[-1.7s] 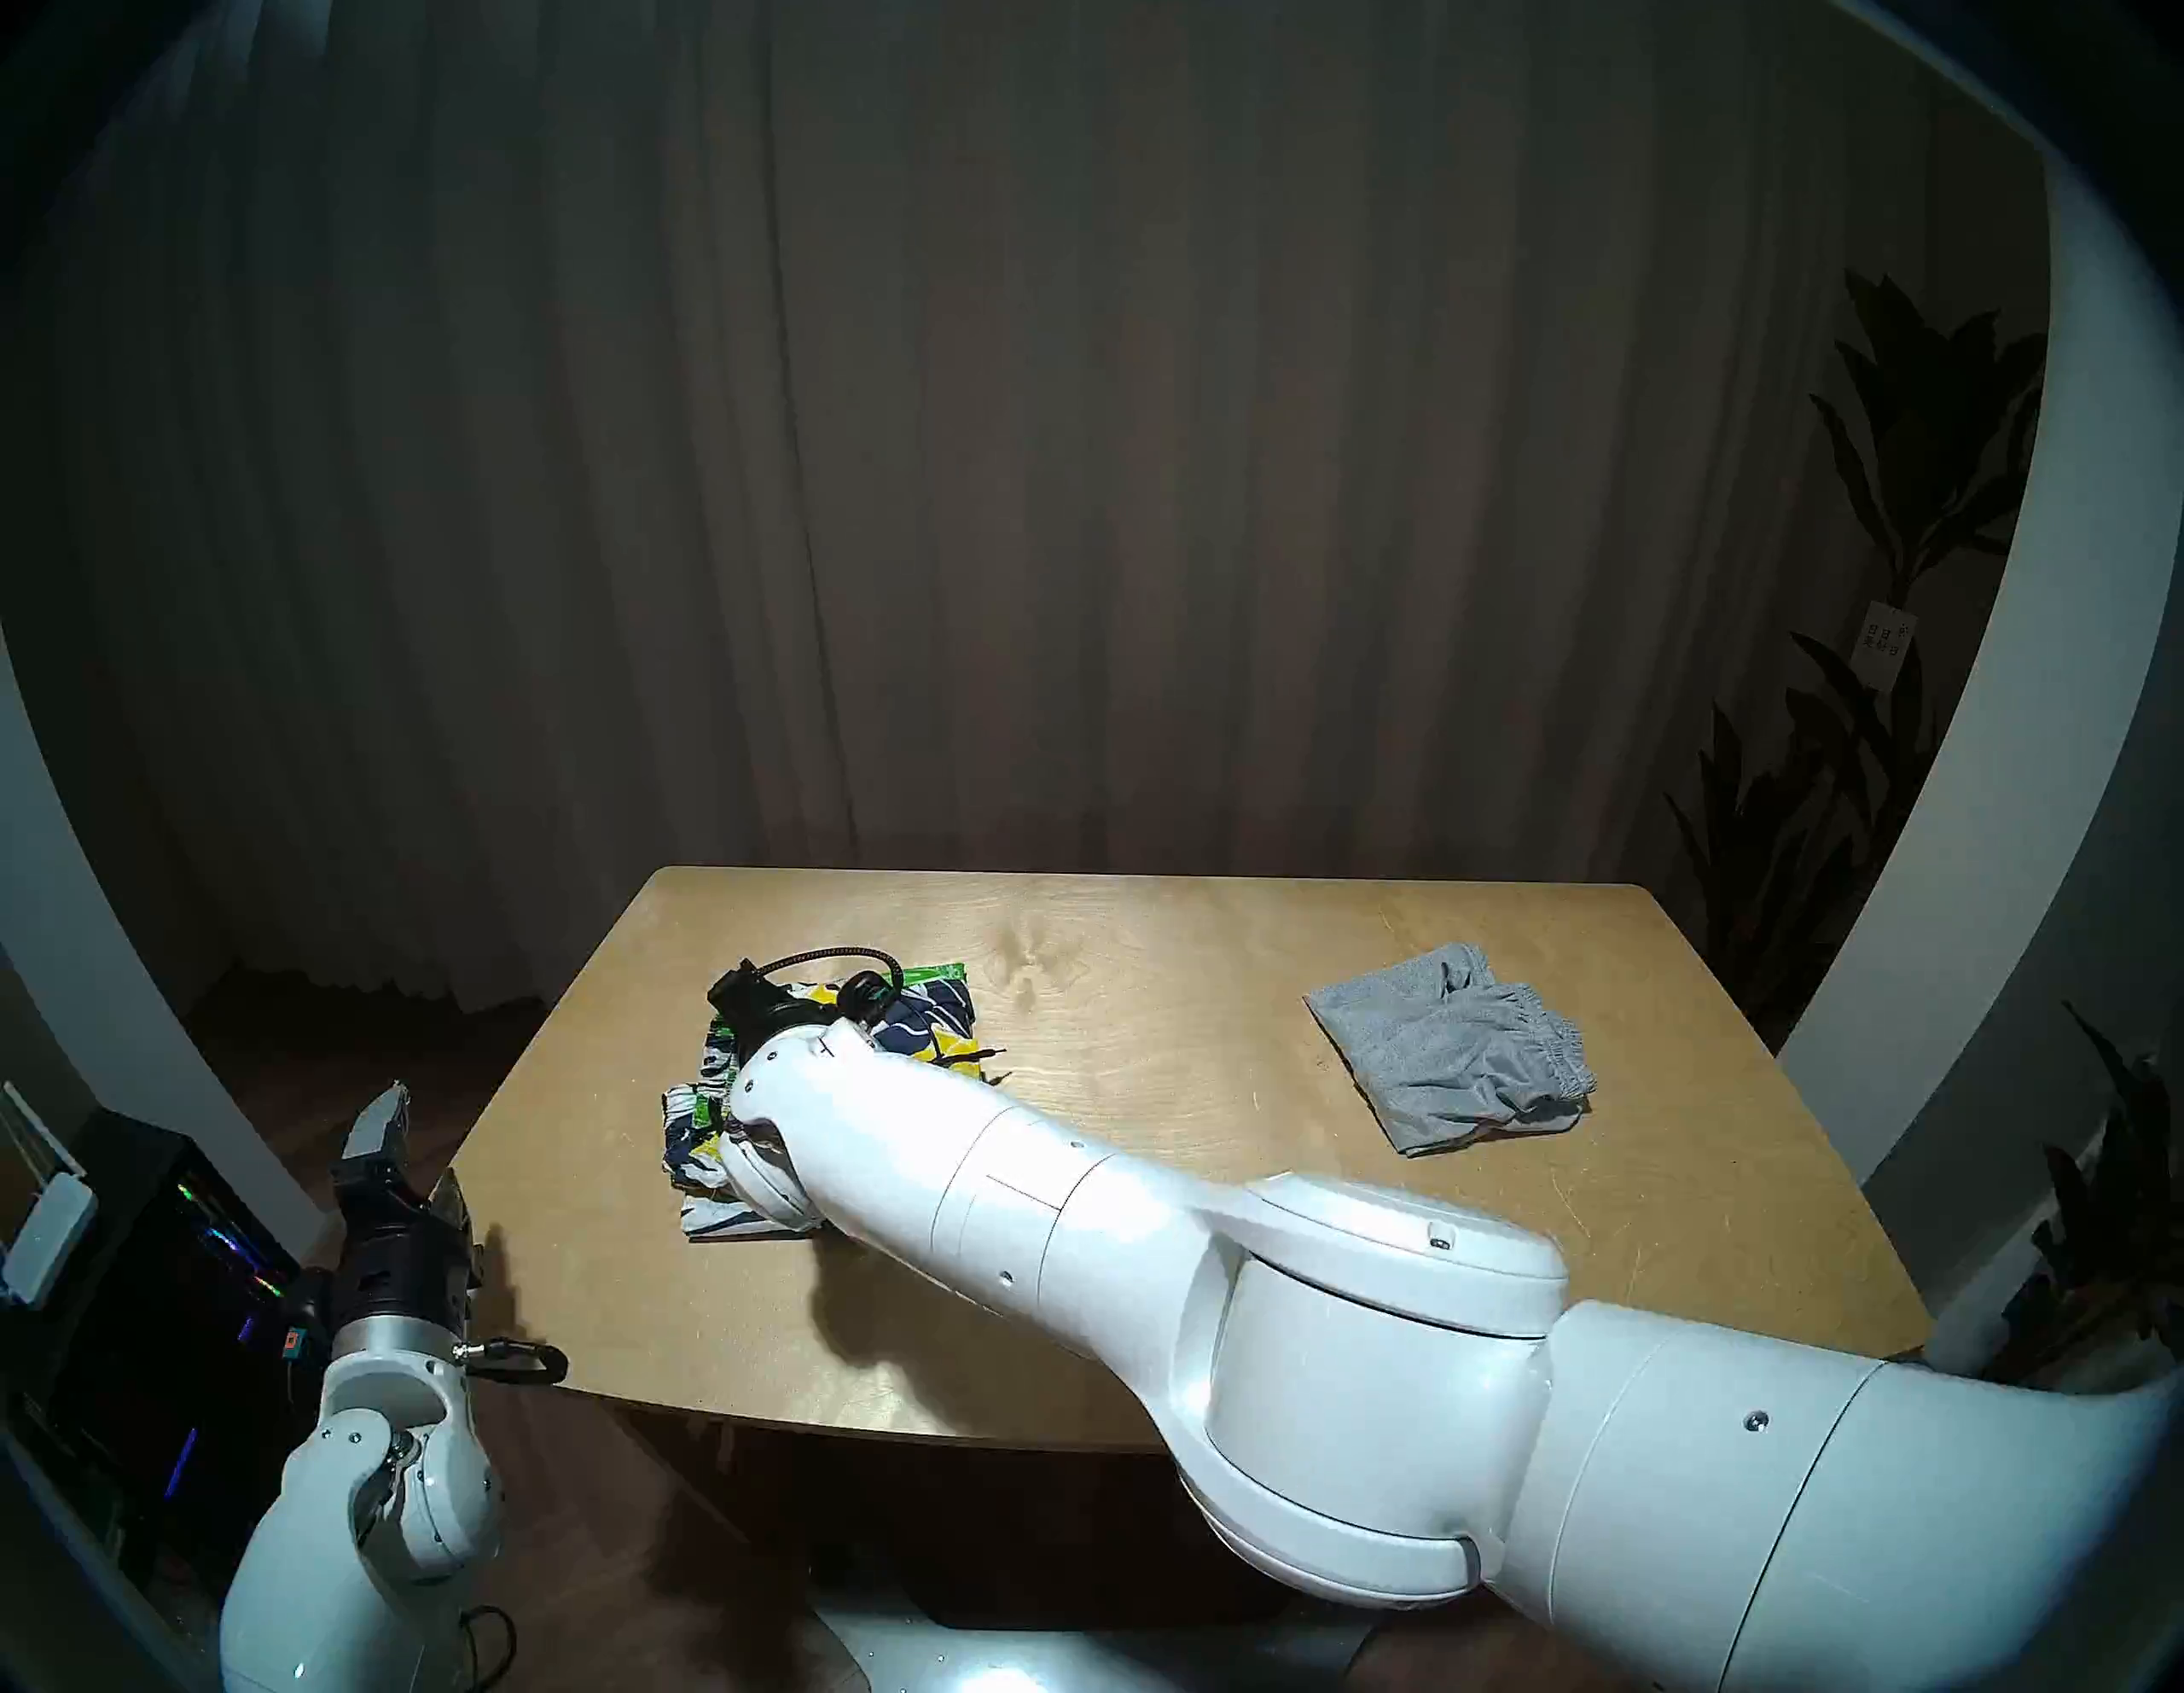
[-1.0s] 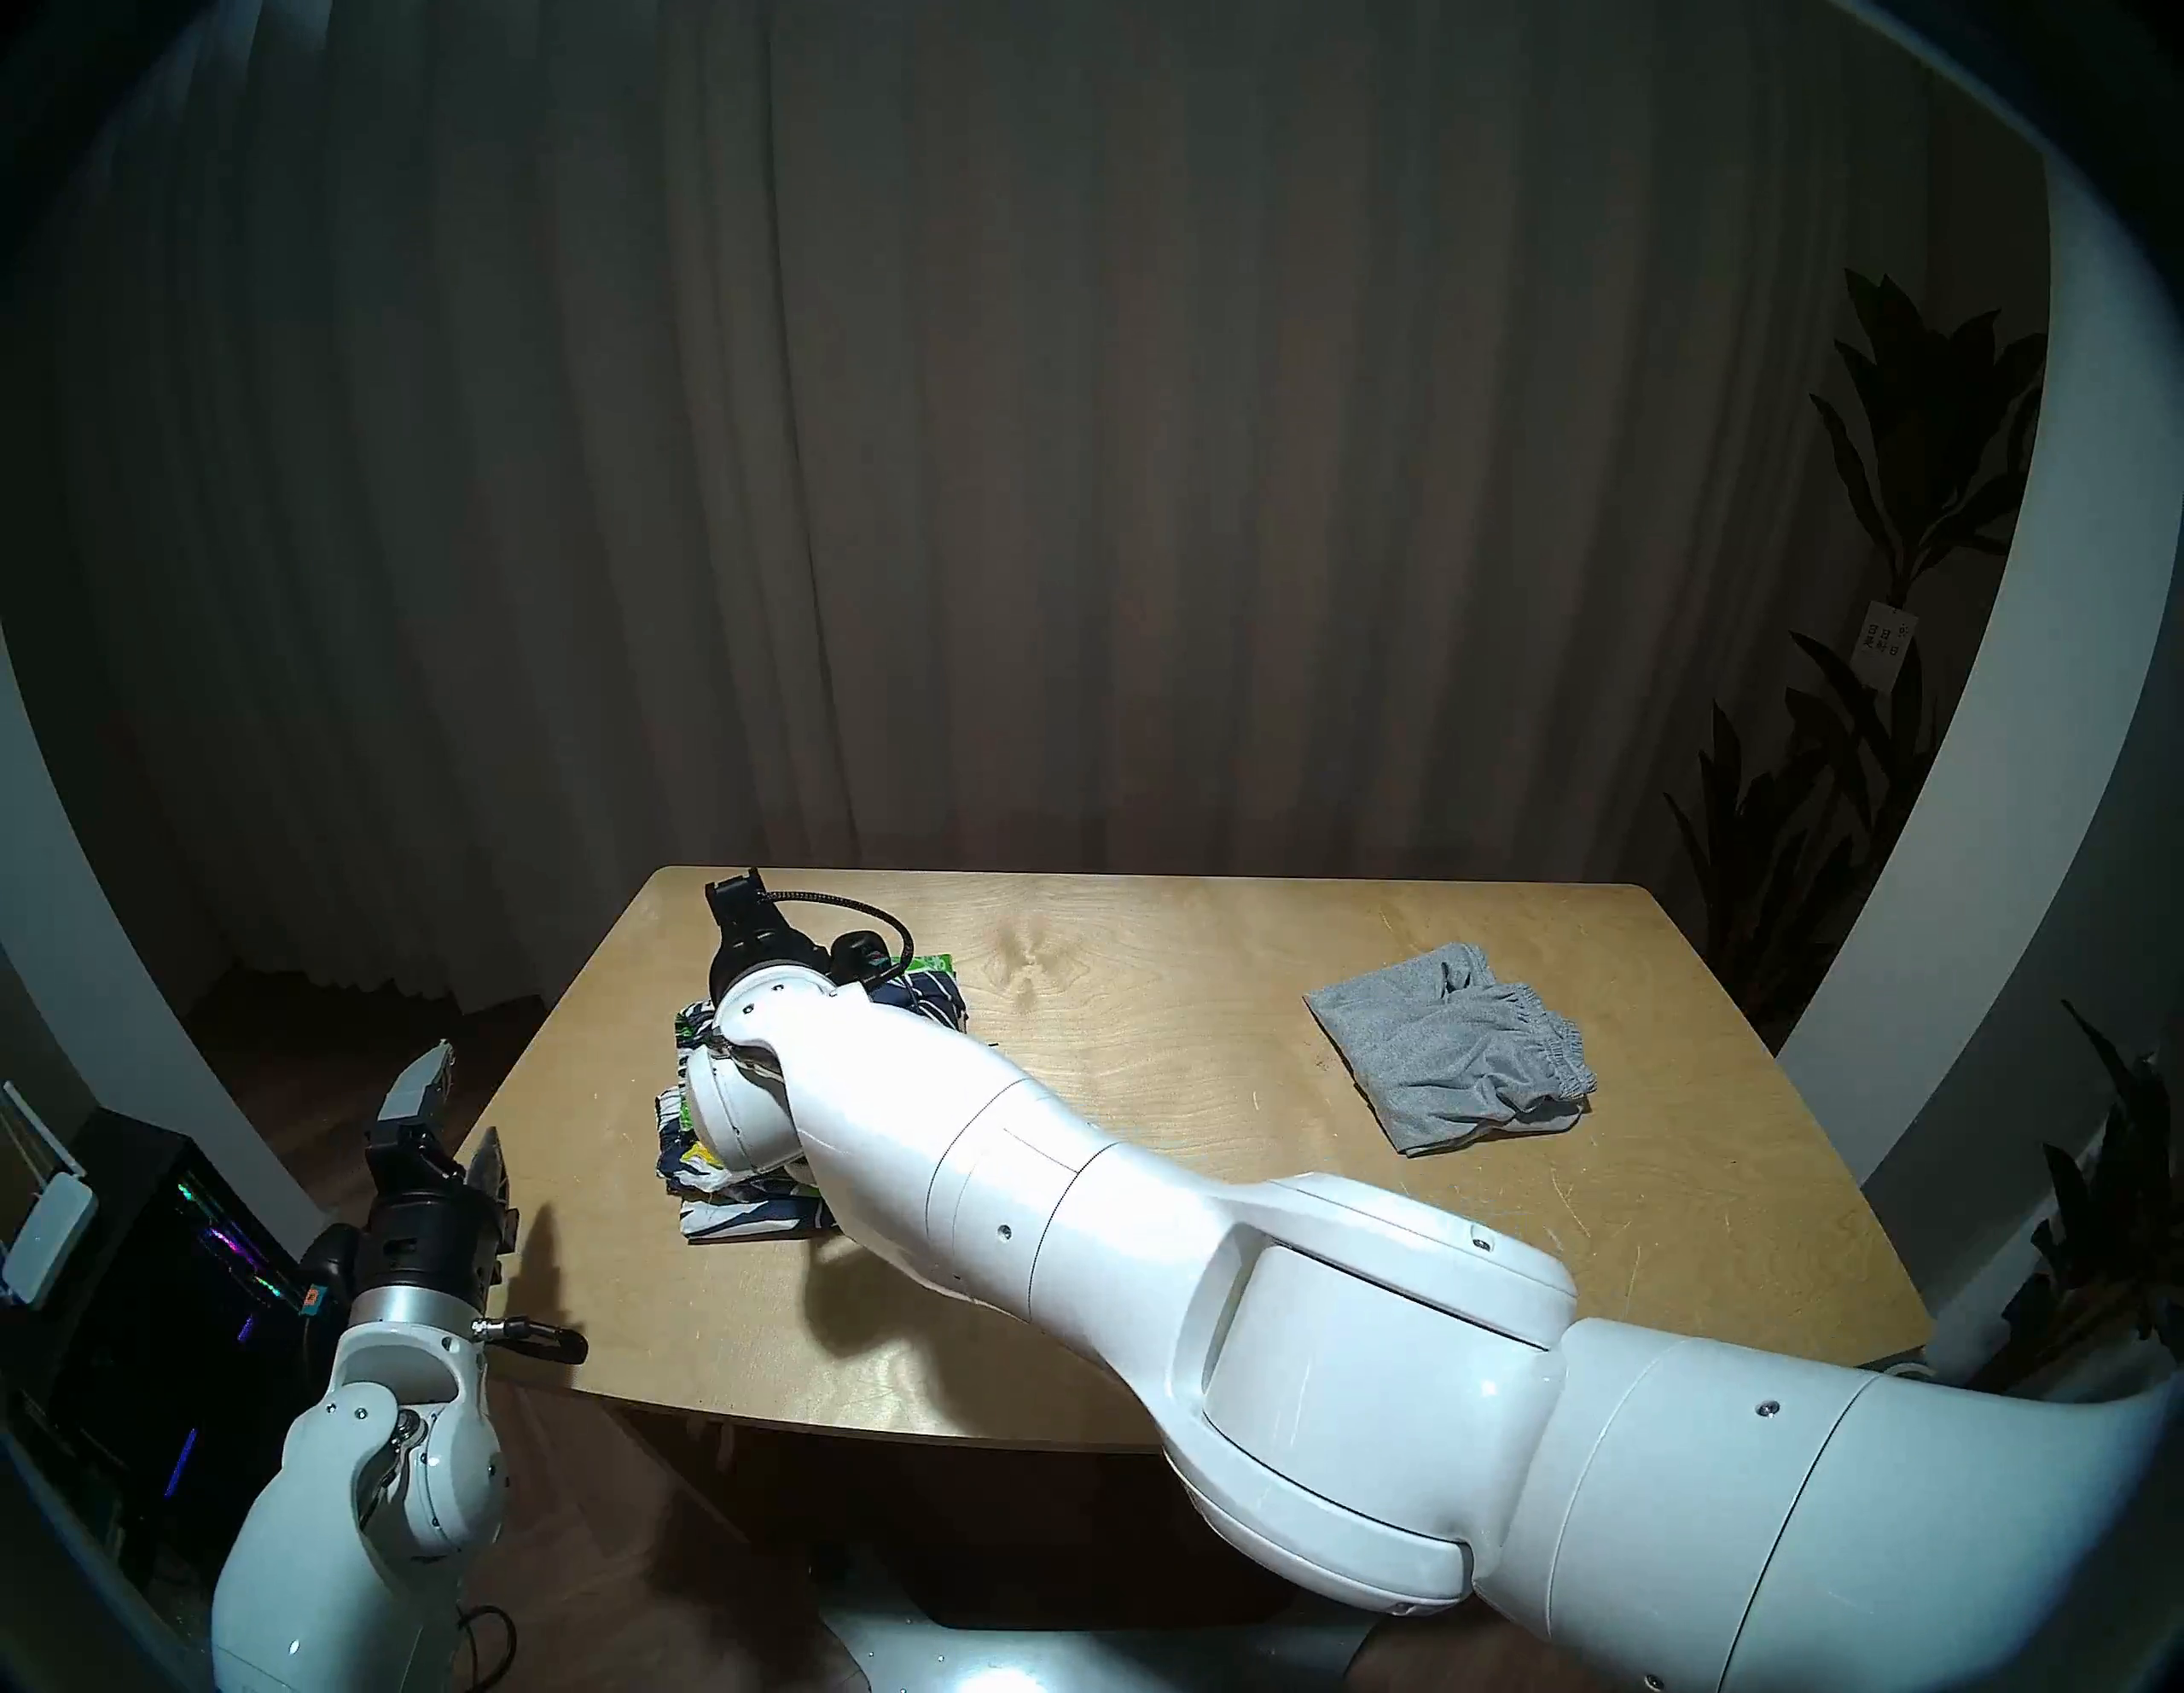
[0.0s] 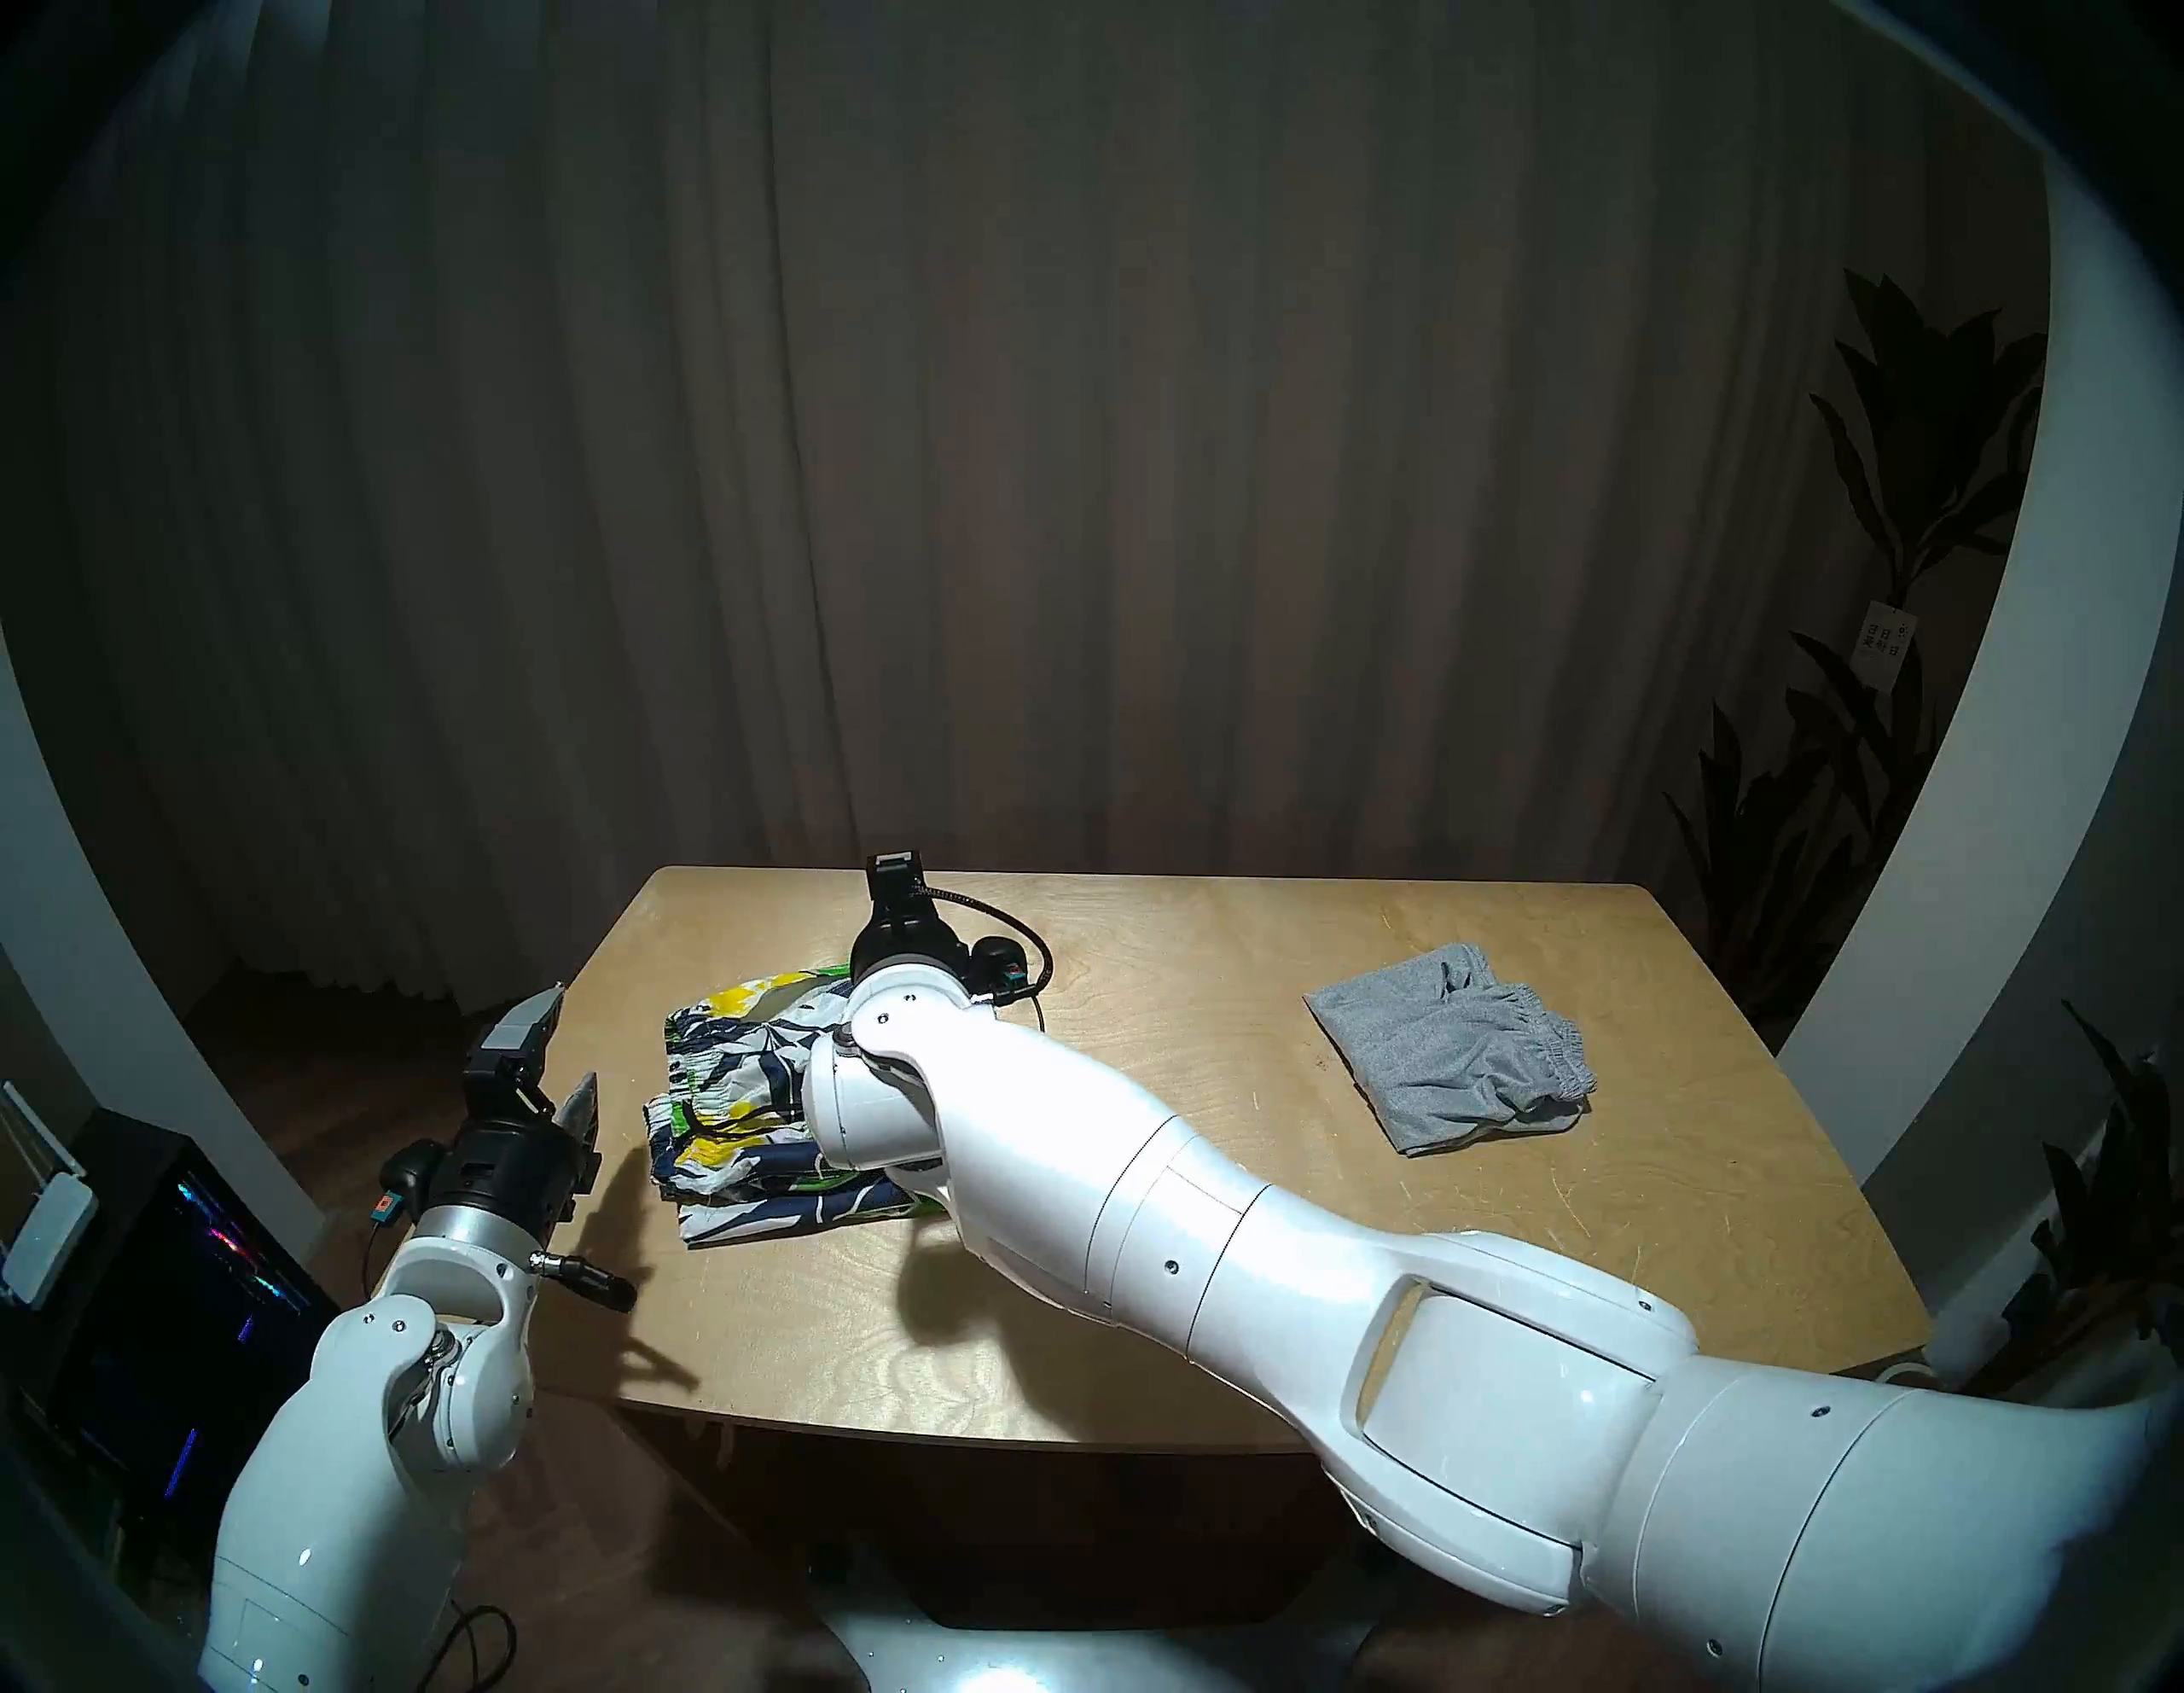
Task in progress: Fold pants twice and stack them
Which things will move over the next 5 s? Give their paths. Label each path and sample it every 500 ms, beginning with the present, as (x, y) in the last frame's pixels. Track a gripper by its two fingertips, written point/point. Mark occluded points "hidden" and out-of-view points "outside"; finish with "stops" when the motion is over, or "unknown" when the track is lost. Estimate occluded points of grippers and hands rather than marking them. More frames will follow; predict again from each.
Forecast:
robot's left gripper: (595, 1070)/(565, 995) (613, 1105)/(576, 1029) (677, 1135)/(637, 1059) (751, 1152)/(713, 1073) (777, 1185)/(749, 1102) (700, 1239)/(686, 1151) (679, 1268)/(674, 1170) (685, 1276)/(684, 1174) (707, 1268)/(707, 1167) (718, 1251)/(720, 1154) (716, 1228)/(718, 1134)
robot's right gripper: (904, 950)/(893, 861) (932, 928)/(926, 838) (963, 983)/(962, 892) (964, 1061)/(968, 966) (958, 1127)/(966, 1026) (994, 1143)/(1010, 1036) (1024, 1170)/(1043, 1055) (1044, 1193)/(1044, 1085) (985, 1198)/(977, 1096) (961, 1208)/(952, 1106) (949, 1209)/(943, 1109)

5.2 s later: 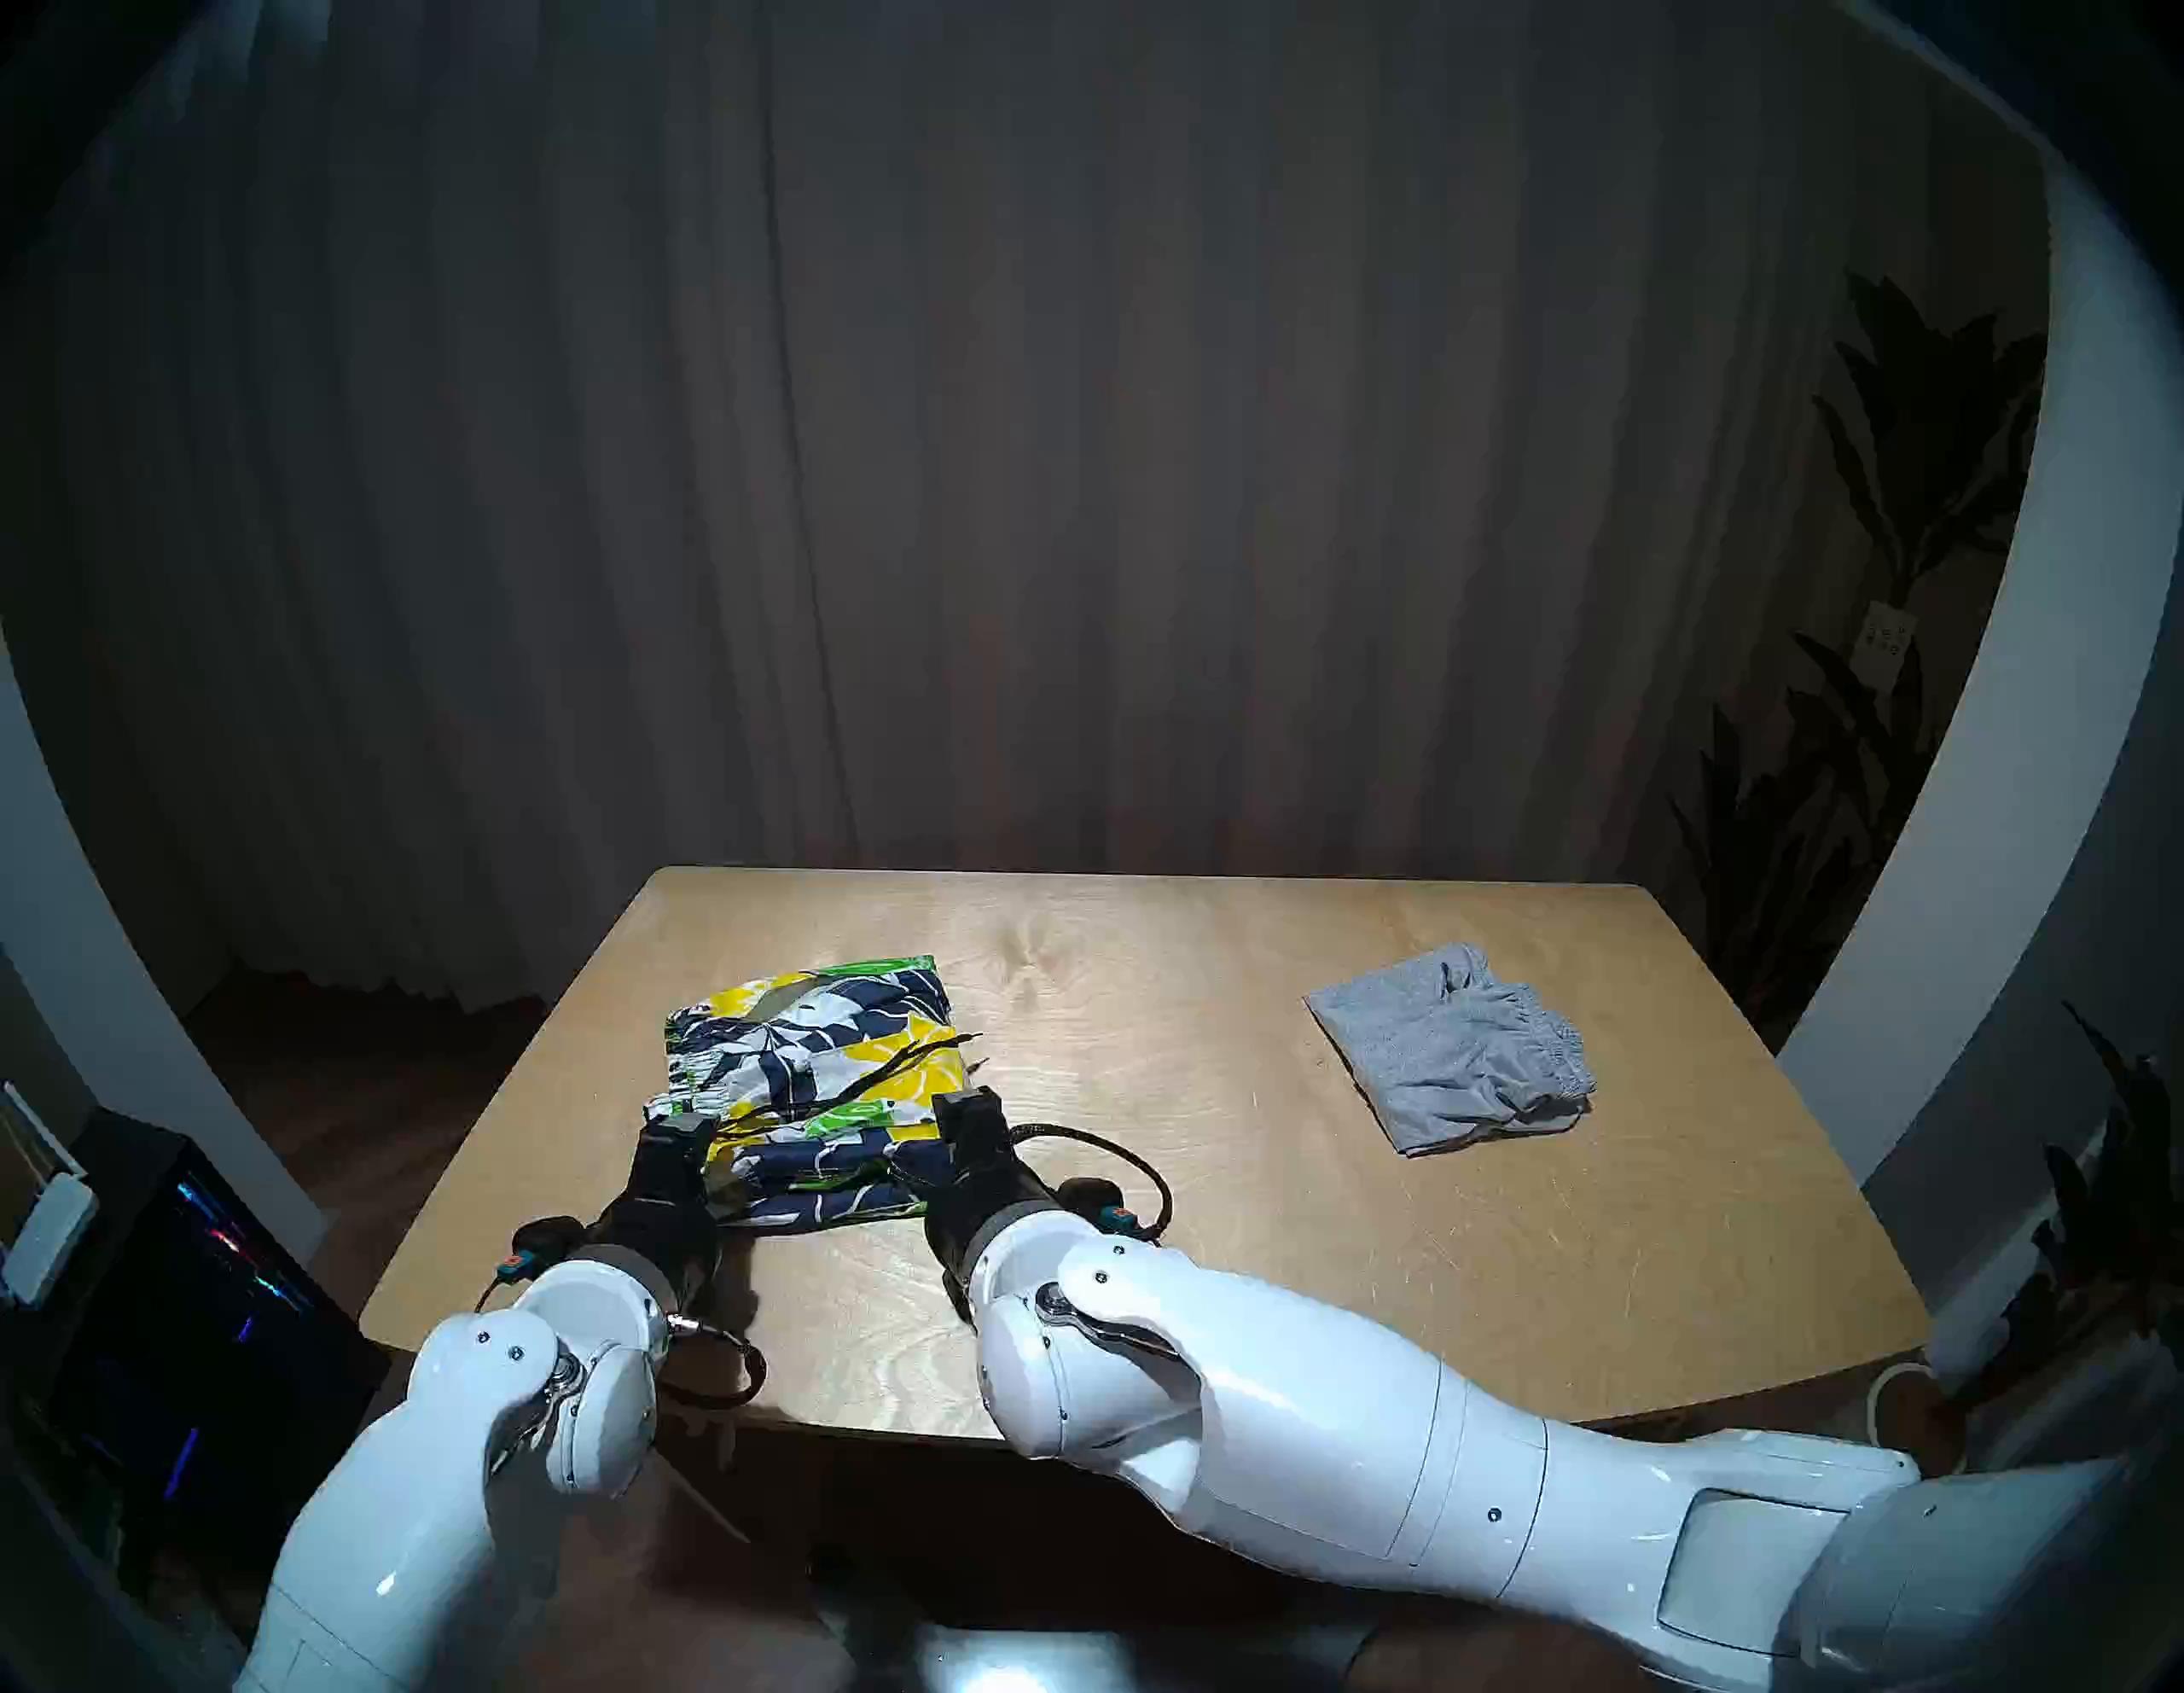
yellow, navy and green patterned shorts: (816, 1099) (819, 1085) (826, 1068) (834, 1054) (841, 1040) (848, 1030) (843, 1011) (851, 980) (871, 941) (891, 901) (935, 881)
robot's left gripper: (719, 1218)/(721, 1124) (738, 1190)/(741, 1100) (748, 1168)/(750, 1083) (748, 1144)/(751, 1073) (752, 1130)/(757, 1063) (759, 1098)/(760, 1095) (762, 1089)/(763, 1087) (736, 1026)/(736, 1023) (752, 951)/(753, 948) (794, 864)/(795, 862) (842, 821)/(843, 819)
robot's right gripper: (939, 1204)/(935, 1105) (916, 1190)/(914, 1092) (904, 1170)/(906, 1074) (903, 1161)/(907, 1068) (913, 1169)/(919, 1089) (928, 1124)/(928, 1121) (933, 1054)/(933, 1051) (924, 998)/(925, 994) (941, 914)/(942, 911) (997, 829)/(998, 826) (1048, 763)/(1049, 760)

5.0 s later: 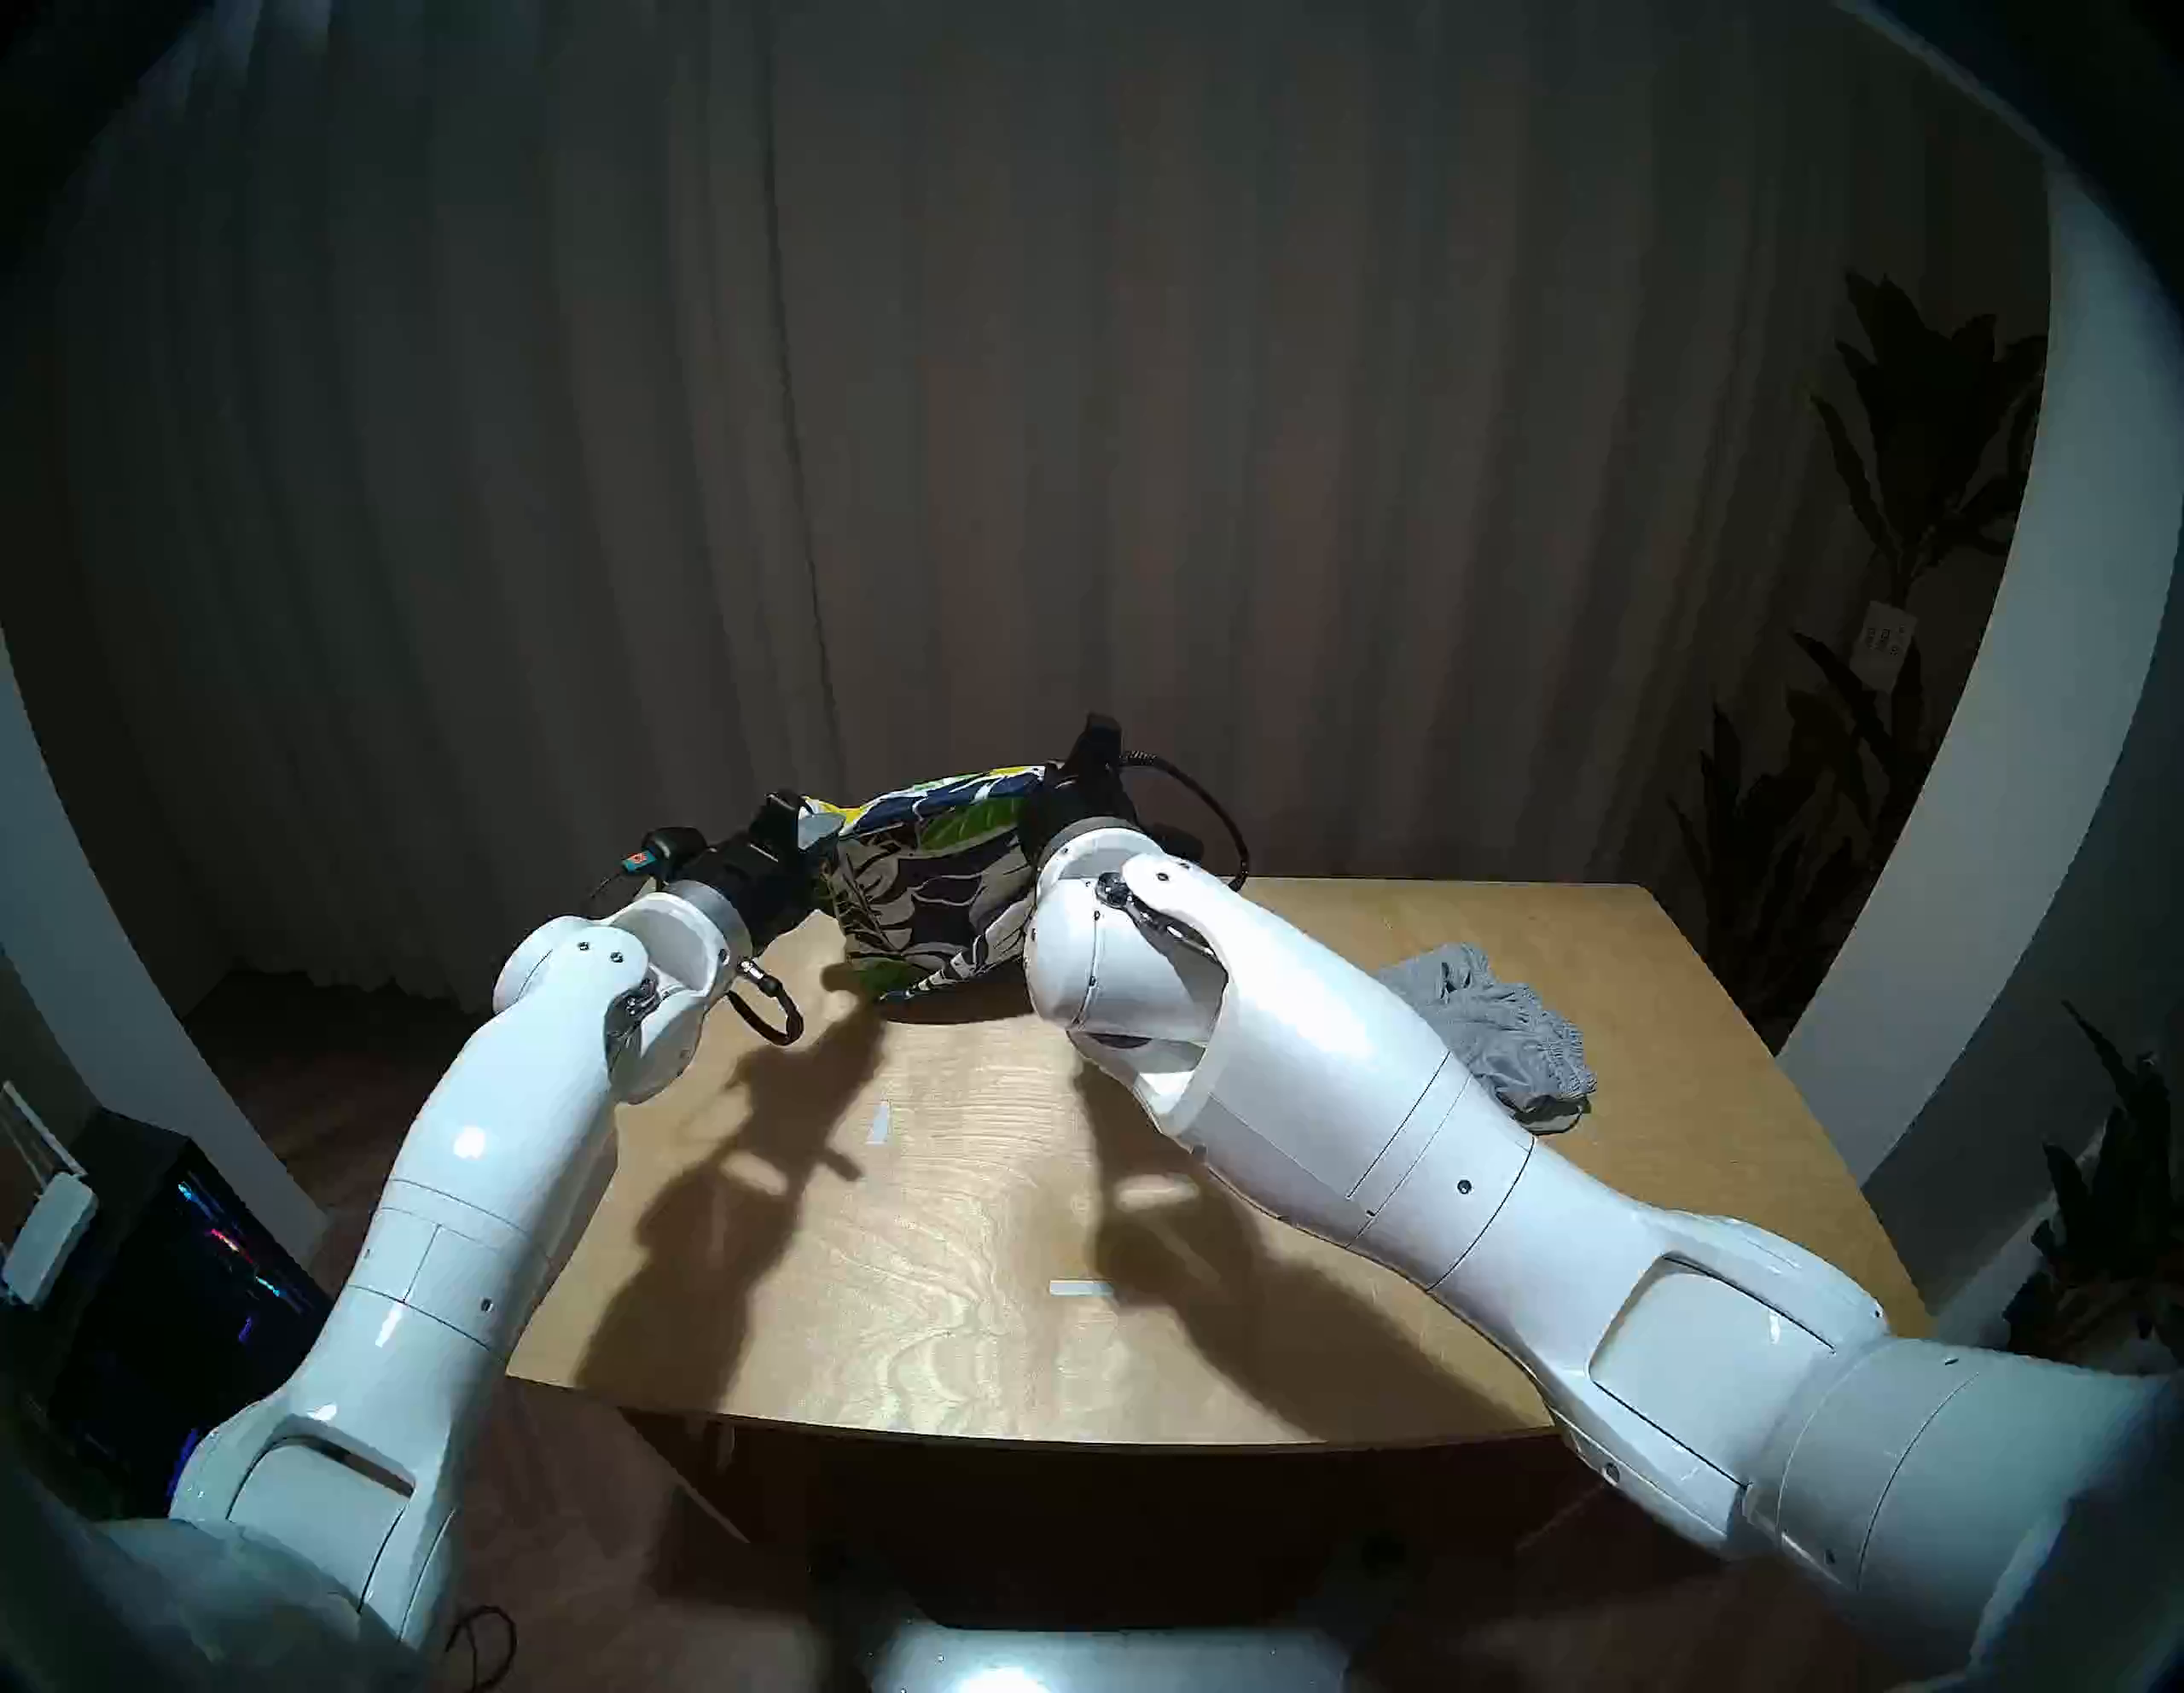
yellow, navy and green patterned shorts: (935, 881) (983, 860) (1054, 840) (1123, 825) (1207, 820) (1286, 833) (1357, 849) (1414, 873) (1451, 908) (1479, 933) (1490, 974)
robot's left gripper: (842, 821)/(843, 819) (892, 790)/(893, 788) (960, 756)/(960, 754) (1030, 739)/(1031, 737) (1117, 733)/(1118, 731) (1204, 741)/(1205, 739) (1276, 750)/(1277, 748) (1343, 759)/(1344, 757) (1370, 854)/(1372, 853) (1408, 907)/(1410, 905) (1439, 987)/(1441, 986)
robot's right gripper: (1048, 763)/(1049, 760) (1098, 735)/(1098, 732) (1168, 706)/(1169, 703) (1239, 688)/(1240, 685) (1332, 680)/(1333, 677) (1425, 700)/(1426, 697) (1505, 732)/(1507, 729) (1582, 761)/(1584, 758) (1612, 849)/(1613, 846) (1645, 912)/(1646, 909) (1670, 966)/(1671, 963)

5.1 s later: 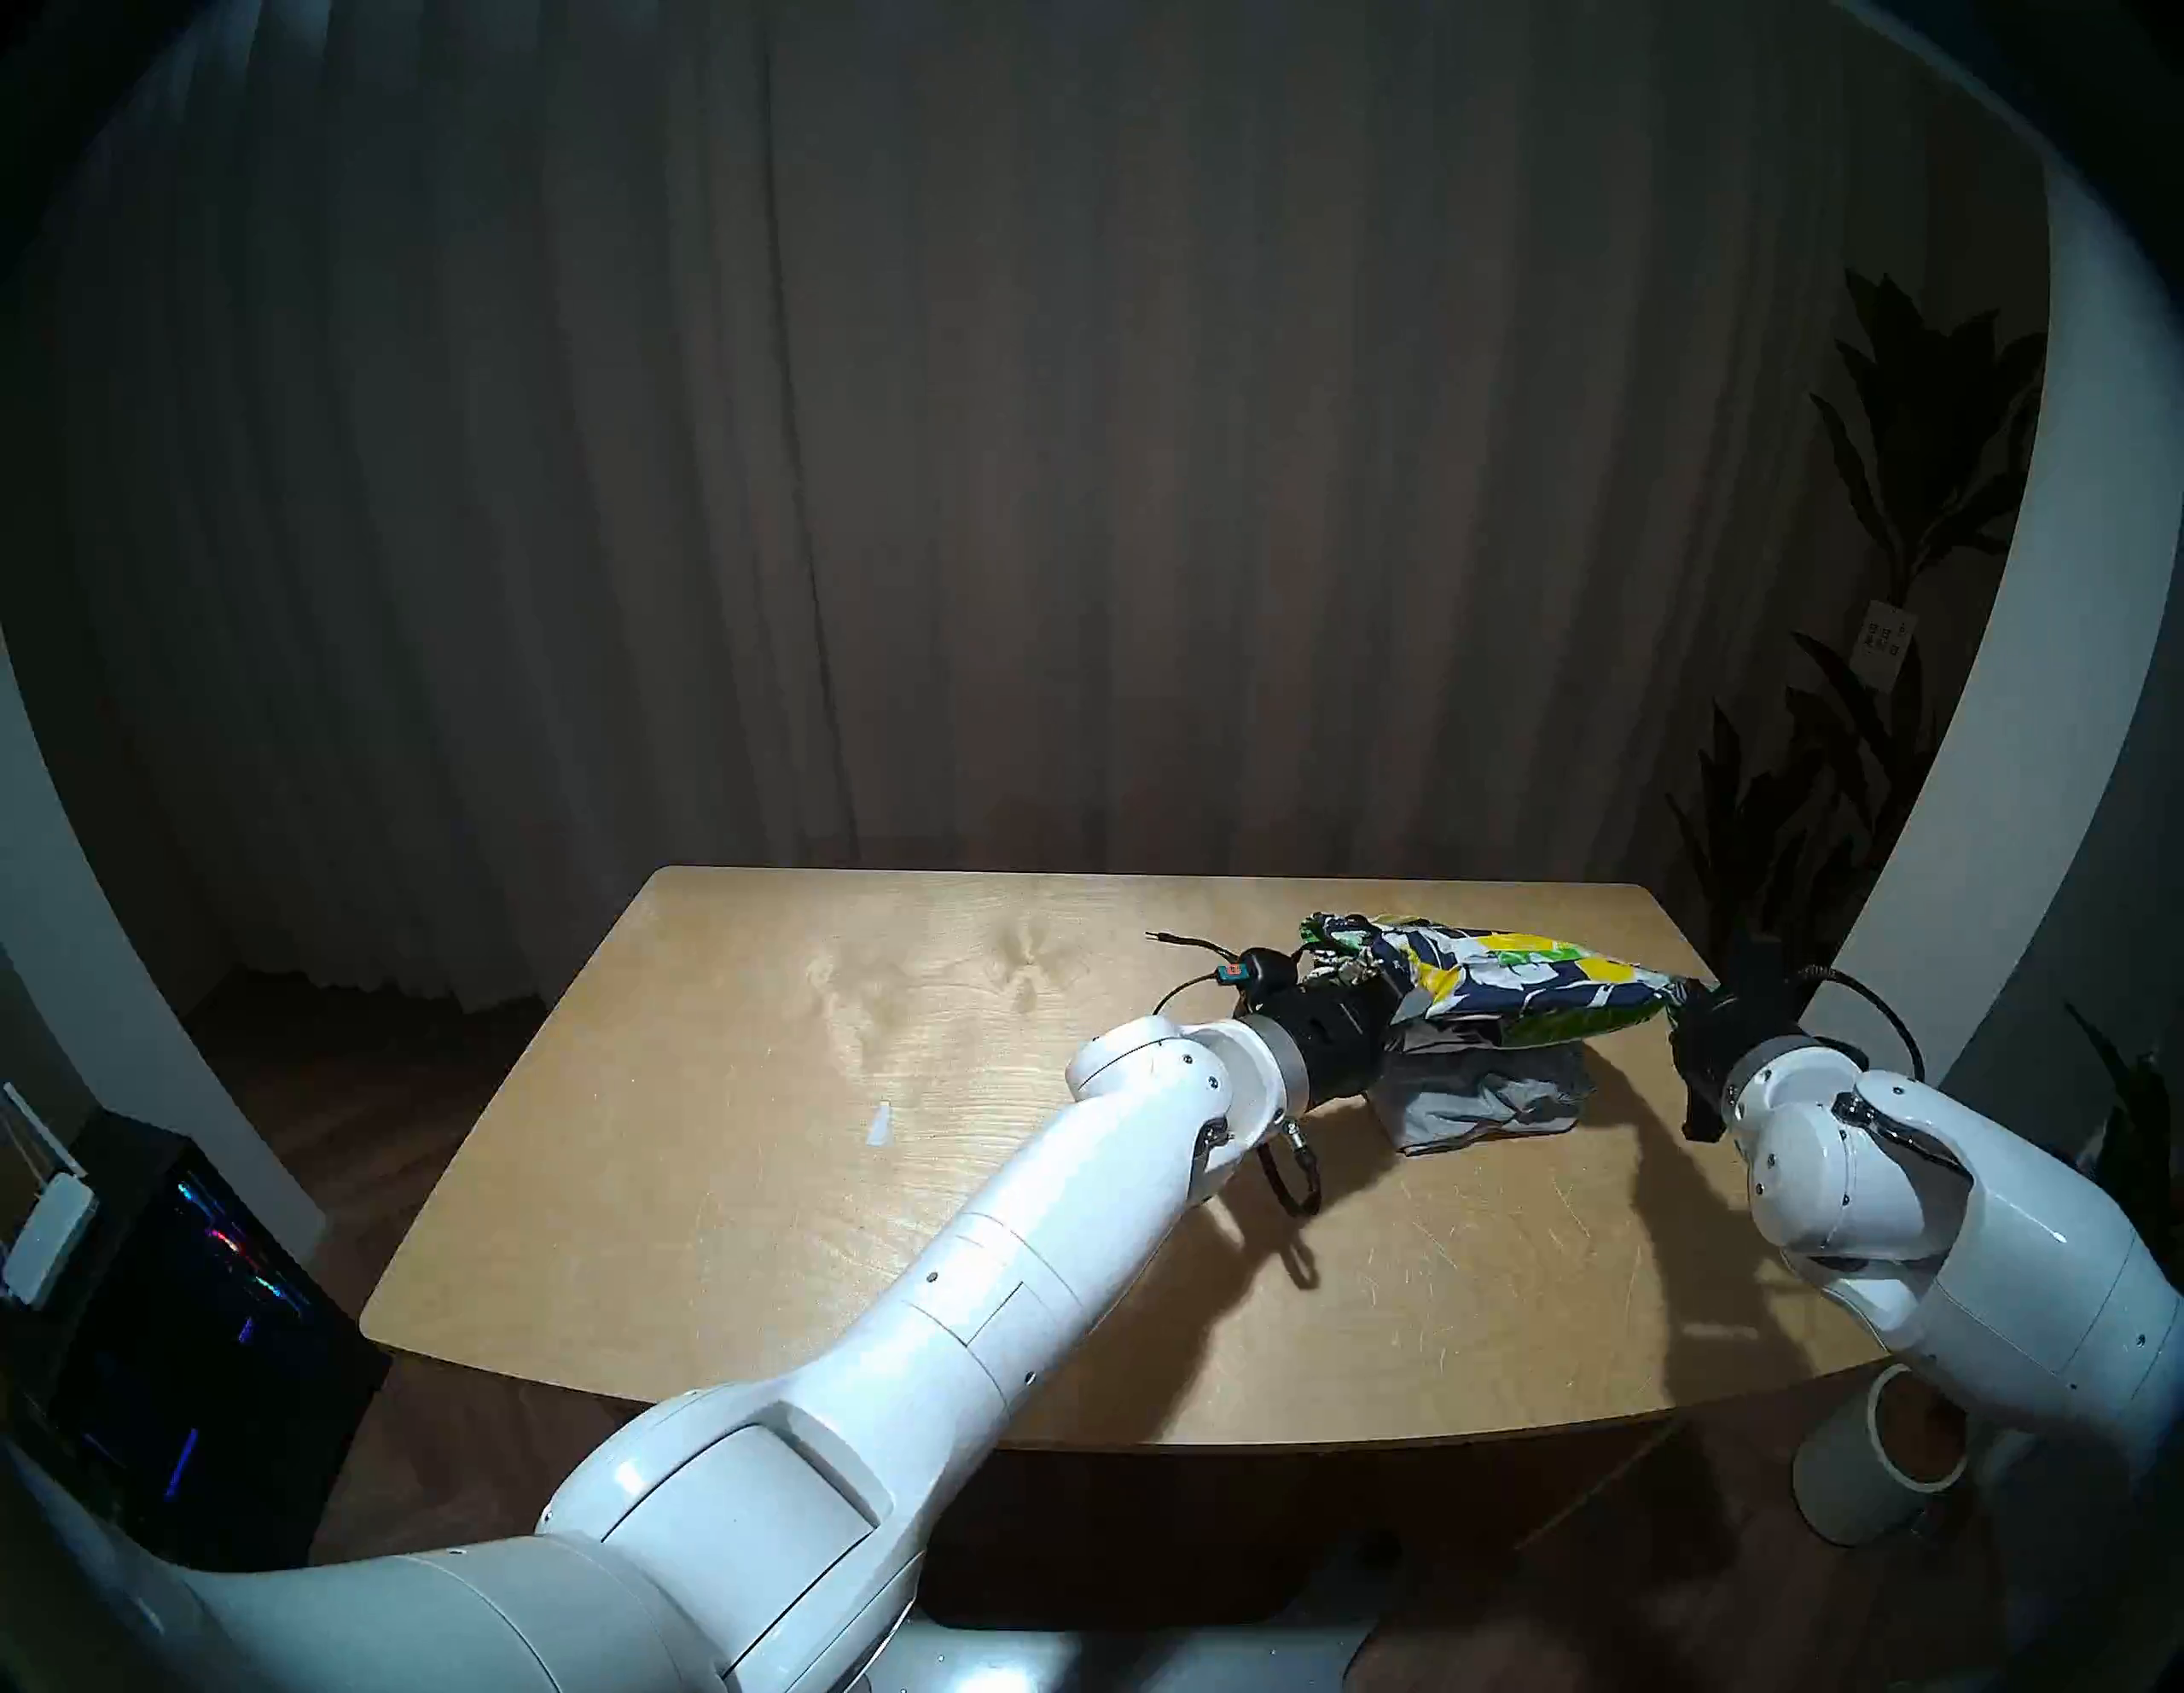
yellow, navy and green patterned shorts: (1491, 983) (1488, 1034) (1493, 1054) stops
robot's left gripper: (1435, 1001)/(1437, 1000) (1396, 1070)/(1403, 1065) (1357, 1128)/(1425, 1070) (1319, 1094)/(1391, 1041) (1156, 968)/(1232, 929) (988, 896)/(1072, 880) (896, 909)/(983, 919) (871, 877)/(957, 895) (828, 842)/(915, 855) stops
robot's right gripper: (1669, 978)/(1670, 975) (1685, 1029)/(1686, 1026) (1681, 1092)/(1683, 1086) (1616, 1180)/(1649, 1079) (1606, 985)/(1659, 880) (1652, 791)/(1680, 688) (1614, 793)/(1593, 716) (1647, 825)/(1592, 777) (1702, 837)/(1638, 796) (1708, 873)/(1644, 828) (1709, 880)/(1650, 829)

